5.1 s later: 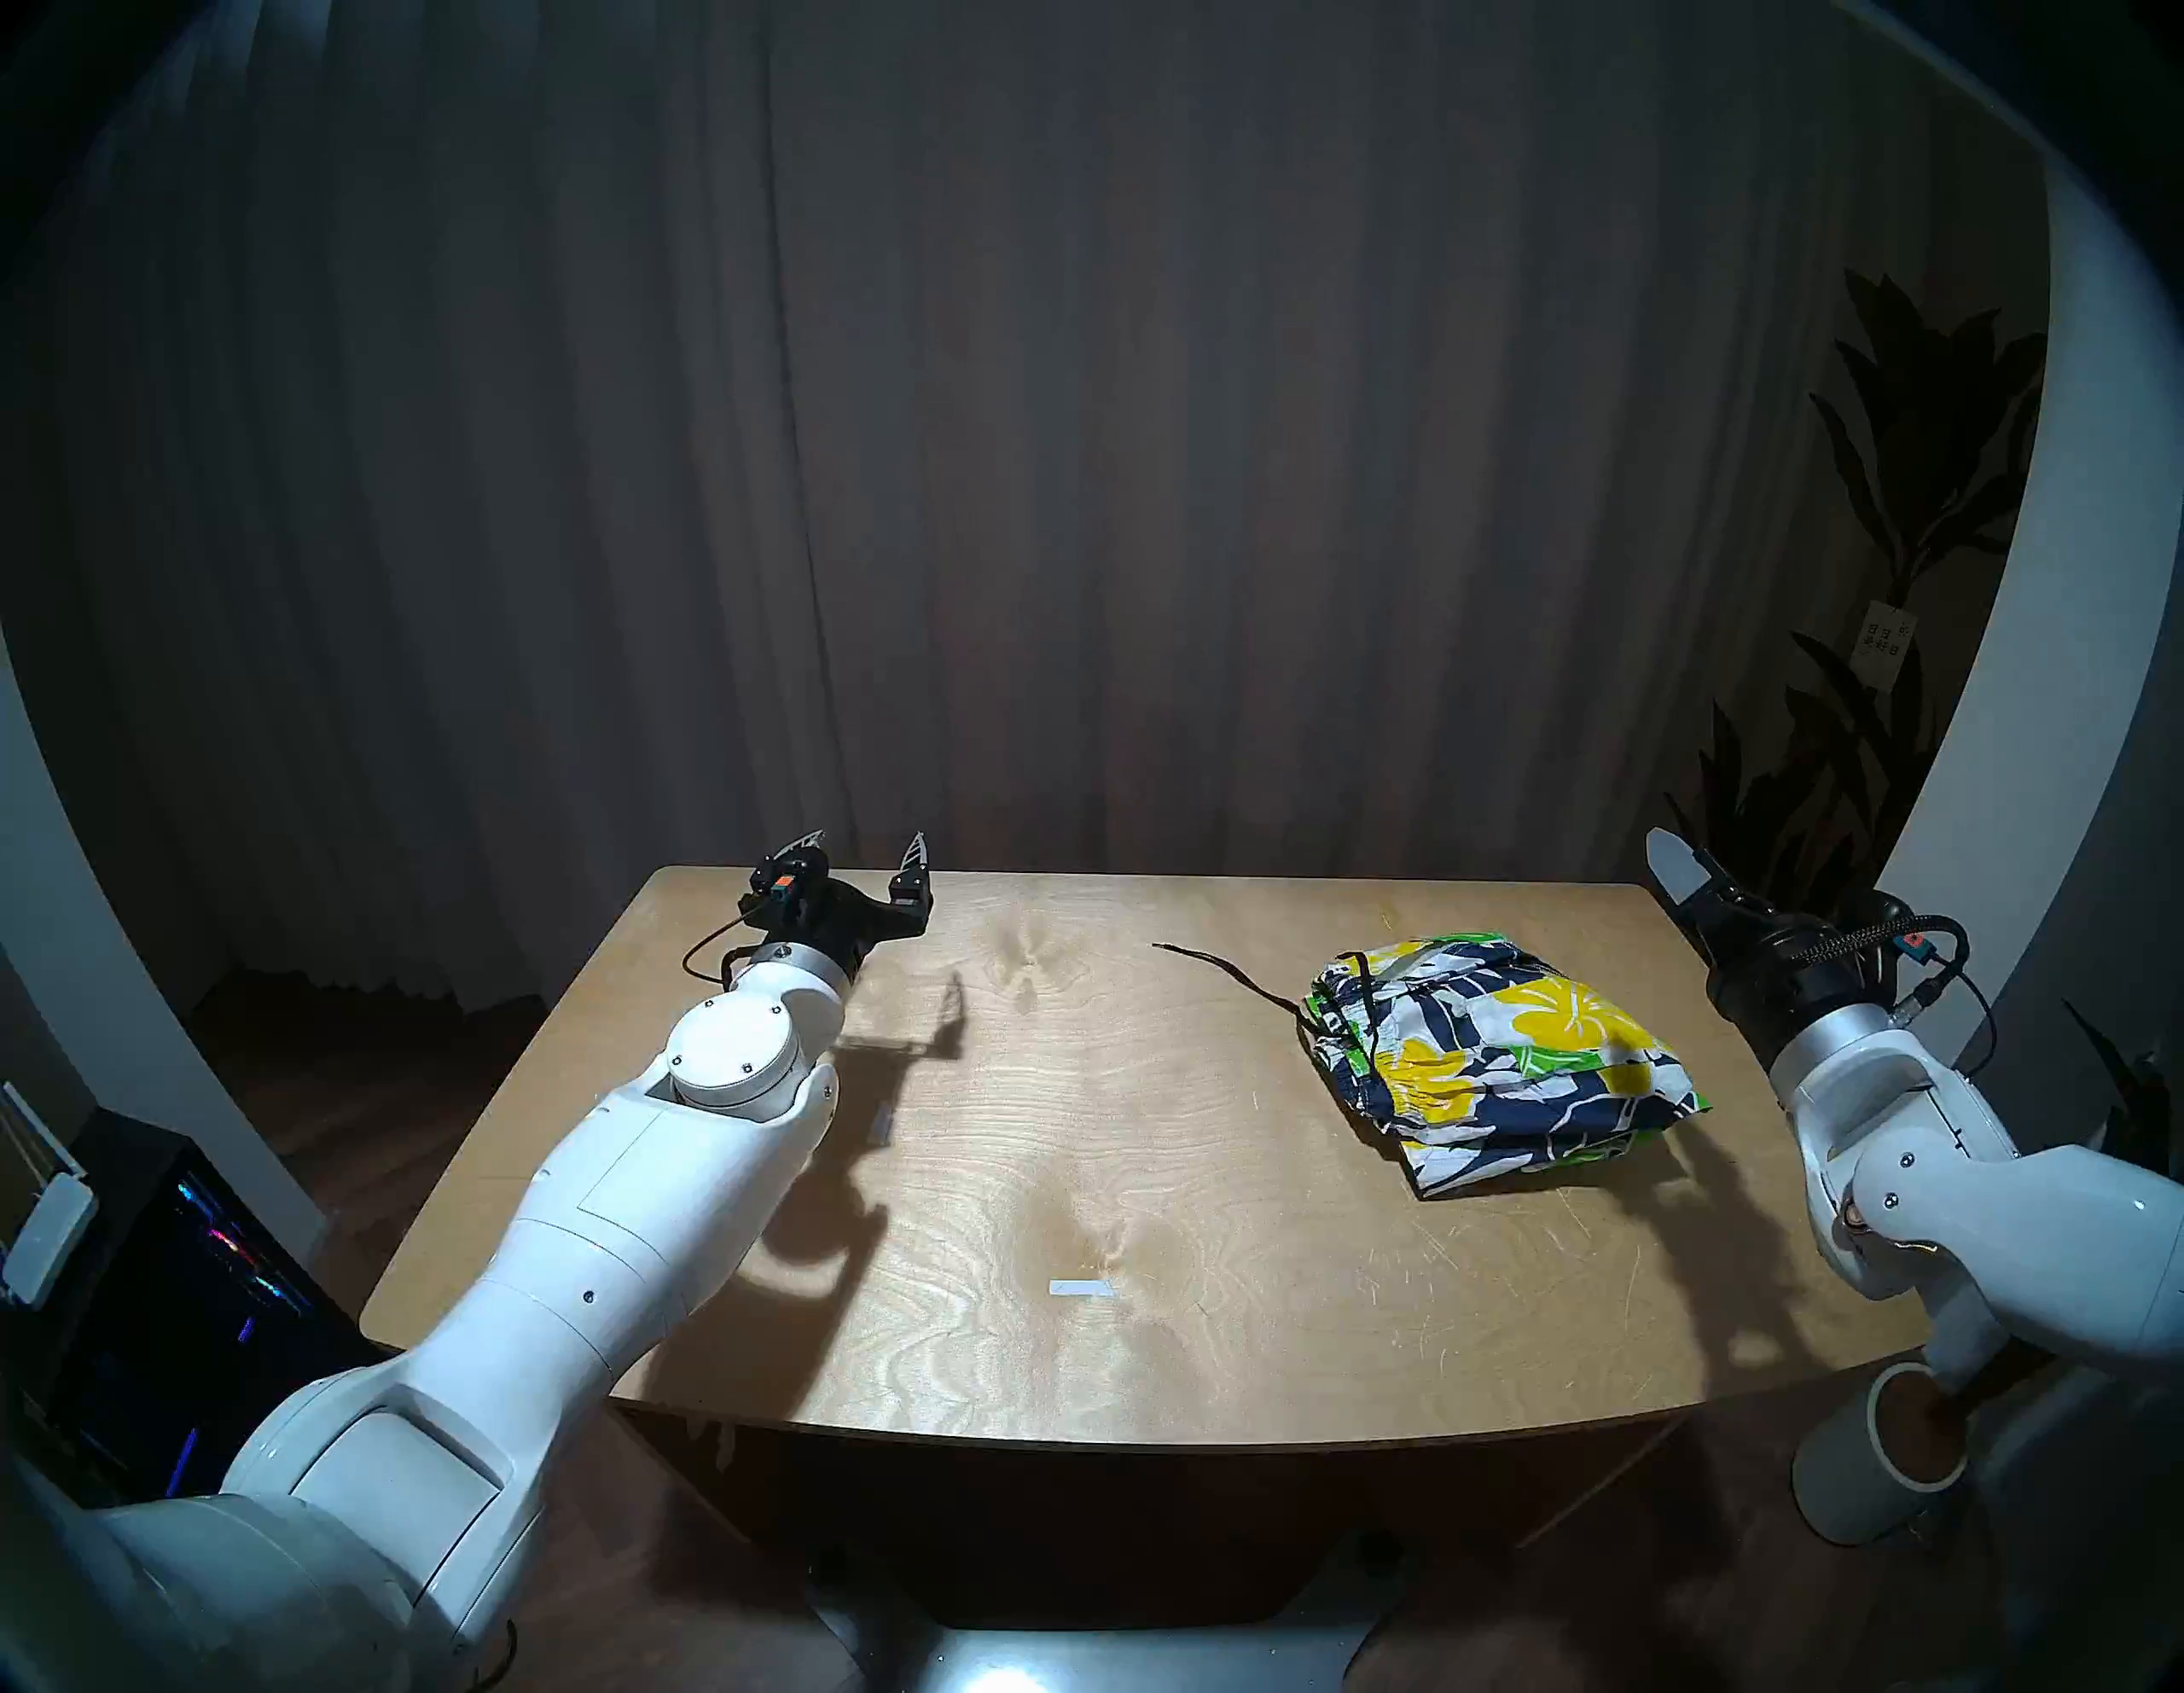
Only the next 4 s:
robot's left gripper: (828, 834)/(916, 839) (812, 828)/(900, 828) (808, 836)/(896, 834) (806, 858)/(893, 853) (800, 880)/(888, 874) (799, 892)/(887, 884) (806, 899)/(895, 892) stops
robot's right gripper: (1706, 882)/(1650, 831) (1704, 875)/(1649, 830) (1671, 906)/(1618, 863) (1643, 929)/(1592, 889) (1605, 907)/(1551, 871) (1554, 868)/(1494, 841) (1467, 873)/(1399, 858) (1440, 848)/(1370, 834) (1454, 852)/(1385, 833)

